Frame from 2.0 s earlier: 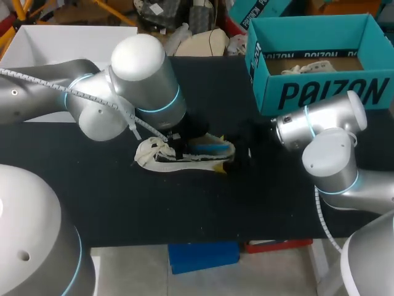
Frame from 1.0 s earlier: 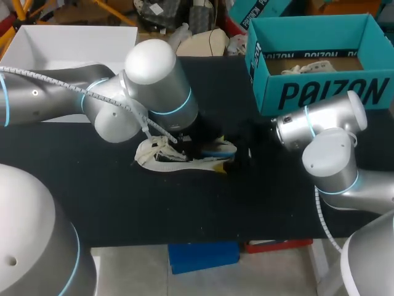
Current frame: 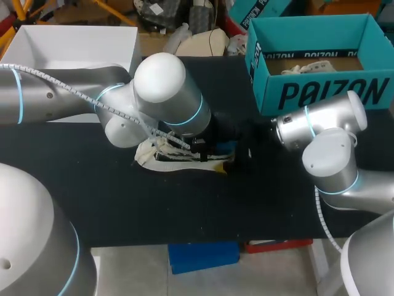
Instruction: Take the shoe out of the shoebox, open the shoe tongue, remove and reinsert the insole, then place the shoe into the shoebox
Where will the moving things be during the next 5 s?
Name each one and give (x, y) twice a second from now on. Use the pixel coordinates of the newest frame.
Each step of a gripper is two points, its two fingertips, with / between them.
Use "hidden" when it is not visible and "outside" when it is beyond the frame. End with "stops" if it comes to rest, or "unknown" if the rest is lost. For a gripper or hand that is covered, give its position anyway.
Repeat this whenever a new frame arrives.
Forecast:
blue and white insole: (193, 149) (192, 143) (201, 128) (206, 109) (200, 107) (197, 113) (207, 111) (215, 101) stops
robot's left gripper: (216, 146)/(216, 152) (212, 146)/(212, 148) (223, 122)/(223, 125) (223, 88)/(224, 89) (211, 87)/(212, 88) (201, 88)/(201, 88) (208, 82)/(208, 82) (217, 70)/(217, 70) stops
robot's right gripper: (213, 168)/(214, 149) (213, 168)/(214, 149) (213, 168)/(214, 149) (213, 168)/(214, 149) (213, 168)/(214, 149) (213, 168)/(214, 149) (213, 168)/(214, 149) (213, 168)/(214, 149) (214, 168)/(215, 149) (223, 166)/(224, 144) (224, 166)/(225, 143)

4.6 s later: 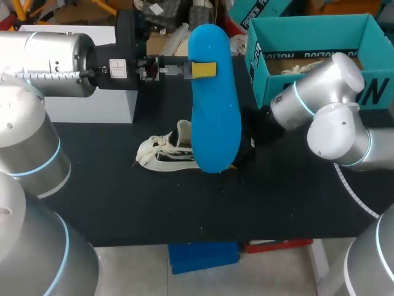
robot's right gripper: (224, 165)/(225, 144) (224, 166)/(225, 143) (221, 165)/(222, 143) (218, 164)/(219, 141) (216, 165)/(217, 141) (212, 162)/(214, 139) (216, 162)/(217, 139) (217, 161)/(218, 138) (217, 163)/(217, 141) (218, 167)/(218, 145) (222, 171)/(222, 149)

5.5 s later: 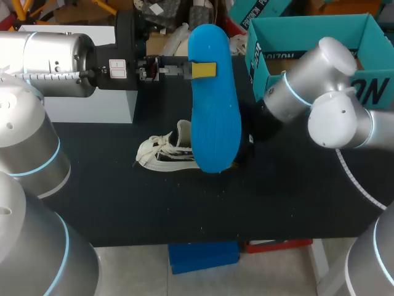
black and white sneaker: (186, 152) (186, 152) (186, 152) (186, 151) (186, 151) (186, 150) (186, 150) (198, 127) (212, 114) (212, 118) (206, 125)
robot's right gripper: (226, 165)/(227, 142) (221, 147)/(221, 124) (206, 144)/(207, 122) (196, 148)/(199, 126) (196, 142)/(196, 136) (197, 140)/(197, 139) (197, 140)/(197, 139) (208, 118)/(208, 117) (227, 108)/(228, 108) (225, 115)/(226, 115) (218, 125)/(219, 125)

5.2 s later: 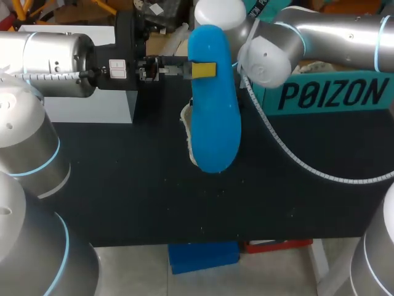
blue and white insole: (215, 100) (215, 100) (215, 100) (215, 100) (215, 100) (215, 100) (215, 100) (220, 109) (224, 118) (227, 134) (218, 161)
robot's left gripper: (216, 68)/(215, 68) (216, 68)/(215, 68) (216, 68)/(215, 68) (216, 68)/(215, 68) (216, 68)/(215, 68) (216, 68)/(215, 68) (216, 68)/(215, 68) (224, 86)/(223, 88) (232, 118)/(232, 121) (238, 124)/(238, 127) (223, 174)/(222, 177)
robot's right gripper: (215, 127)/(216, 127) (213, 133)/(217, 133) (199, 115)/(224, 123) (206, 111)/(230, 124) (215, 97)/(234, 115) (217, 85)/(228, 107) (221, 81)/(223, 103) stops

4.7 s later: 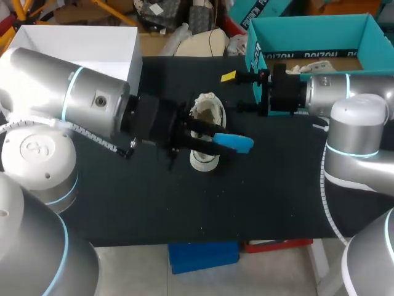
blue and white insole: (228, 142) (211, 173) (216, 187) (215, 187) (205, 166) (195, 146) (198, 129) (202, 122) stops
robot's left gripper: (237, 144)/(236, 147) (219, 186)/(218, 189) (222, 196)/(221, 198) (214, 220)/(213, 221) (196, 197)/(196, 199) (200, 167)/(200, 169) (204, 148)/(204, 150) (208, 142)/(208, 143) stops
robot's right gripper: (221, 80)/(223, 103) (221, 80)/(223, 102) (221, 80)/(223, 103) (221, 81)/(223, 103) (221, 81)/(223, 103) (221, 81)/(223, 103) (221, 81)/(223, 103) (221, 81)/(223, 103) (216, 86)/(218, 108) (211, 100)/(212, 112) (202, 108)/(203, 116)

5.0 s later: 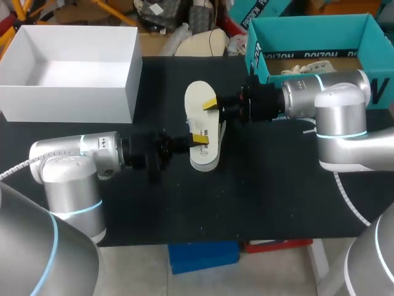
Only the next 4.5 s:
robot's left gripper: (208, 141)/(208, 143) (207, 142)/(207, 143) (190, 135)/(187, 146) (194, 119)/(178, 135) (199, 121)/(175, 133) (212, 124)/(184, 132) (216, 130)/(183, 137) (220, 129)/(185, 133) (222, 113)/(188, 116) (216, 87)/(184, 89)

